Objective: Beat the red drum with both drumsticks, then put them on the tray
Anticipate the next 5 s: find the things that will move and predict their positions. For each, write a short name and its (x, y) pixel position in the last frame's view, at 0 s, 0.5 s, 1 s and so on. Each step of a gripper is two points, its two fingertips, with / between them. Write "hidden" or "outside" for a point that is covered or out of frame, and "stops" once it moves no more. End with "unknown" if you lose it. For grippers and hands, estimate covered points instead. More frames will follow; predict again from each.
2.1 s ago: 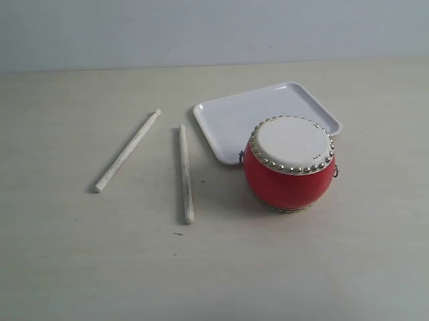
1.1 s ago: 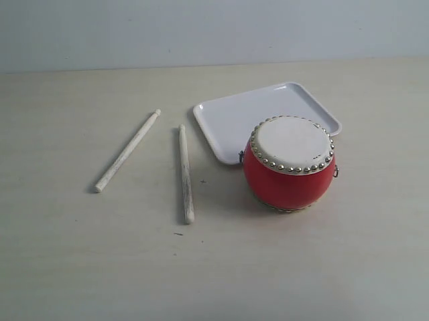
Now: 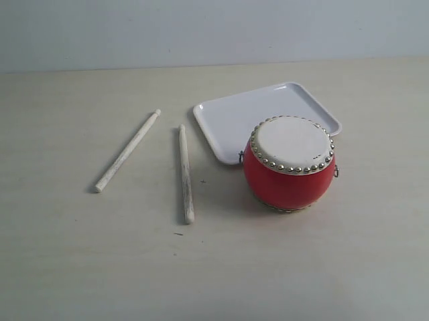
robot's left gripper: outside outside outside outside outside outside (90, 133)/(91, 133) (98, 147)/(114, 153) (89, 162)/(111, 171) (97, 171)/(118, 179) (100, 172)/(122, 180)

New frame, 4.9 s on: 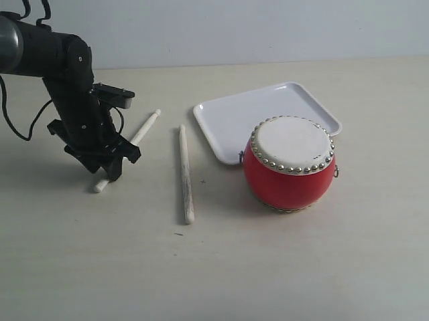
white wooden drumstick: (129, 150) (129, 150) (129, 150) (129, 150) (129, 150) (129, 150) (125, 149) (150, 100) (181, 59) (212, 36) (212, 25)
robot's left gripper: (99, 171)/(120, 180) (101, 172)/(122, 180) (100, 174)/(122, 182) (101, 174)/(122, 182) (101, 175)/(122, 182) (101, 175)/(122, 182) (104, 178)/(113, 181) (119, 119)/(128, 122) (184, 104)/(191, 107) (215, 78)/(219, 83) (224, 71)/(226, 77)

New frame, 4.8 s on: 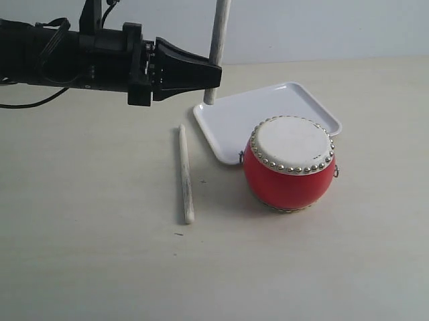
white wooden drumstick: (219, 28) (202, 20) (200, 27) (203, 36) (204, 36) (214, 39) (217, 41) (221, 36) (273, 23) (307, 16) (305, 20)
robot's left gripper: (223, 71)/(226, 77) (211, 64)/(213, 69) (206, 67)/(208, 71) (208, 83)/(211, 86) (208, 82)/(211, 86) (220, 87)/(223, 92) (222, 87)/(224, 92) (220, 79)/(226, 91) (206, 84)/(225, 95) (168, 120)/(209, 127) (142, 143)/(192, 153)
robot's right gripper: outside outside (261, 48)/(270, 39) (219, 60)/(228, 45) (211, 50)/(221, 38) (187, 60)/(197, 46) (190, 51)/(194, 46) (190, 51)/(194, 46) (264, 30)/(270, 29) (284, 32)/(292, 32) (283, 34)/(290, 34)

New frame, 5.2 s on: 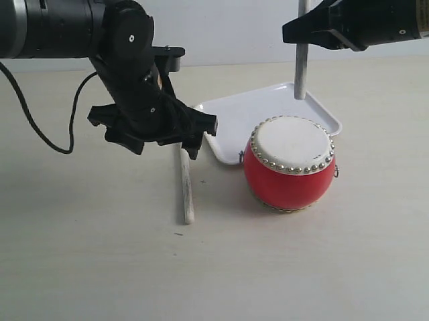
white wooden drumstick: (303, 21) (301, 23) (301, 23) (301, 23) (301, 23) (301, 25) (336, 12) (384, 26) (416, 75) (401, 122) (370, 161)
white wooden drumstick: (186, 174) (186, 174) (186, 174) (179, 174) (174, 175) (161, 146) (153, 114) (158, 102) (175, 120) (216, 160) (199, 167)
robot's left gripper: (144, 152)/(196, 157) (155, 182)/(203, 186) (164, 185)/(202, 189) (165, 190)/(192, 193) (164, 200)/(175, 202) (146, 179)/(157, 183) (121, 148)/(133, 153) (140, 131)/(152, 136) (149, 150)/(160, 157) (189, 184)/(199, 193) (171, 190)/(182, 201)
robot's right gripper: (279, 35)/(286, 35) (276, 36)/(283, 36) (276, 36)/(283, 36) (276, 36)/(283, 36) (276, 36)/(283, 36) (276, 36)/(283, 36) (335, 20)/(345, 16) (387, 32)/(397, 23) (405, 122)/(416, 118) (397, 166)/(408, 164) (382, 199)/(392, 190)

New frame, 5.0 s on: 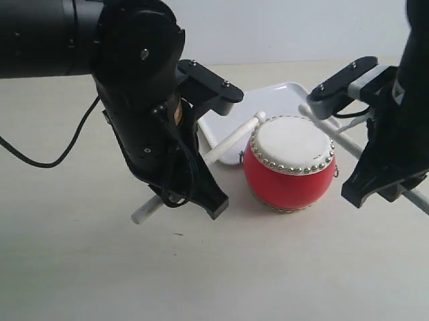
white wooden drumstick: (370, 161) (371, 148) (368, 186) (371, 179) (373, 167) (385, 138) (370, 197) (402, 112) (374, 180) (369, 211) (424, 123)
white wooden drumstick: (199, 167) (206, 168) (205, 137) (213, 138) (224, 147) (217, 167) (224, 127) (221, 189) (240, 121) (230, 77) (227, 84)
robot's left gripper: (171, 190)/(182, 201) (175, 190)/(185, 201) (171, 161)/(182, 173) (189, 212)/(198, 223) (190, 158)/(201, 168) (181, 232)/(190, 243) (188, 159)/(200, 170) (189, 237)/(198, 248) (205, 167)/(217, 177) (198, 130)/(211, 141) (191, 144)/(204, 154)
robot's right gripper: (382, 199)/(392, 190) (387, 185)/(395, 175) (388, 221)/(395, 211) (416, 172)/(425, 162) (387, 235)/(394, 226) (404, 156)/(414, 146) (374, 251)/(381, 243) (399, 149)/(410, 140) (378, 220)/(387, 211) (380, 250)/(388, 241) (417, 172)/(428, 163)

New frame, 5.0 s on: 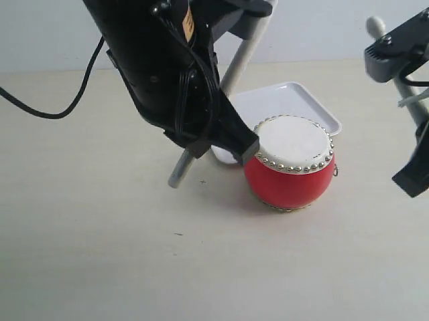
white wooden drumstick: (424, 123) (412, 52) (358, 6) (356, 12) (340, 30) (315, 48) (288, 65) (265, 79) (265, 79) (262, 82) (252, 95)
white wooden drumstick: (227, 84) (187, 96) (165, 75) (197, 52) (195, 59) (180, 52) (161, 41) (147, 32) stops
robot's left gripper: (191, 144)/(204, 154) (150, 135)/(159, 147) (134, 102)/(141, 111) (172, 76)/(177, 85) (170, 83)/(175, 91) (133, 75)/(141, 82) (127, 63)/(135, 71) stops
robot's right gripper: (417, 172)/(428, 163) (375, 80)/(388, 73) (338, 15)/(349, 12) (342, 30)/(351, 27) (332, 66)/(339, 62) (299, 37)/(300, 29) (276, 79)/(273, 72) (270, 94)/(268, 87) (269, 95)/(266, 88) (267, 98)/(265, 91) (268, 103)/(264, 93)

